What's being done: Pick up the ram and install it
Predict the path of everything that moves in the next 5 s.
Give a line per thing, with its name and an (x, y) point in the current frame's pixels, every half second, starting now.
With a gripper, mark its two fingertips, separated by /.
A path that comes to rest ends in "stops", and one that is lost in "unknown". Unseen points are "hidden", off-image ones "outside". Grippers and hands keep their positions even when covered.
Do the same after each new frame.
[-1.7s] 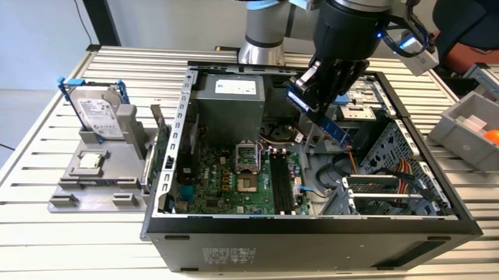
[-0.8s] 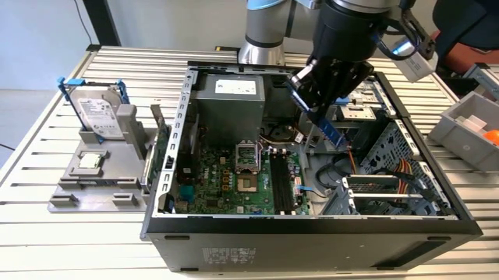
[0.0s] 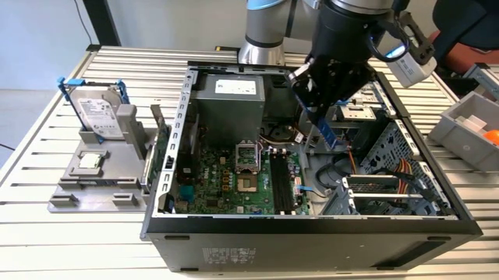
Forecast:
RAM stick: (317, 120) (317, 121) (317, 122) (317, 123) (317, 123) (316, 125) (315, 128) (313, 132) (313, 135) (312, 136) (311, 140)
gripper: (315, 119)/(315, 119) (315, 119)/(315, 119) (315, 120)/(315, 120) (315, 120)/(315, 120) (315, 120)/(315, 120) (315, 121)/(315, 121) (313, 125)/(313, 125) (312, 128)/(312, 128) (311, 132)/(311, 132) stops

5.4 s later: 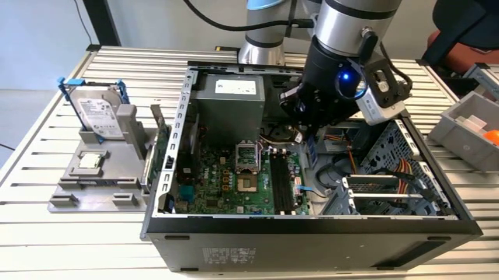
RAM stick: (310, 142) (308, 145) (307, 147) (306, 149) (304, 153) (302, 157) (301, 160) (300, 163) (298, 167) (296, 170) (295, 173)
gripper: (308, 136)/(308, 136) (306, 140)/(306, 140) (306, 142)/(306, 142) (305, 143)/(305, 143) (304, 147)/(304, 147) (303, 150)/(303, 150) (300, 153)/(300, 153) (299, 157)/(299, 157) (298, 161)/(298, 161) (297, 164)/(297, 164) (296, 167)/(296, 167)

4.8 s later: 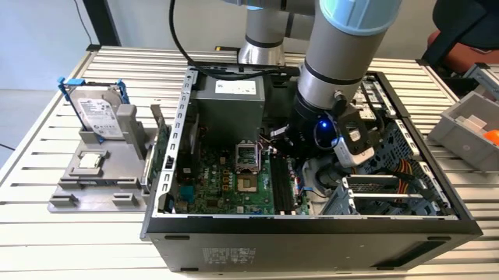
RAM stick: (296, 172) (295, 175) (294, 178) (293, 180) (293, 181) (292, 182) stops
gripper: (297, 166)/(297, 166) (296, 169)/(296, 169) (295, 172)/(295, 172) (295, 174)/(295, 174) (294, 176)/(294, 176) (293, 177)/(293, 177) stops

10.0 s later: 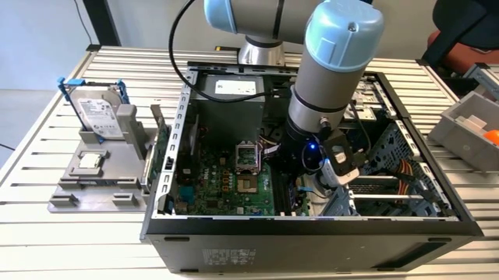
gripper: (290, 181)/(290, 181) (290, 181)/(290, 181) (290, 181)/(290, 181) (312, 178)/(270, 177) (315, 173)/(271, 171) (314, 169)/(275, 167) (293, 171)/(293, 171) stops

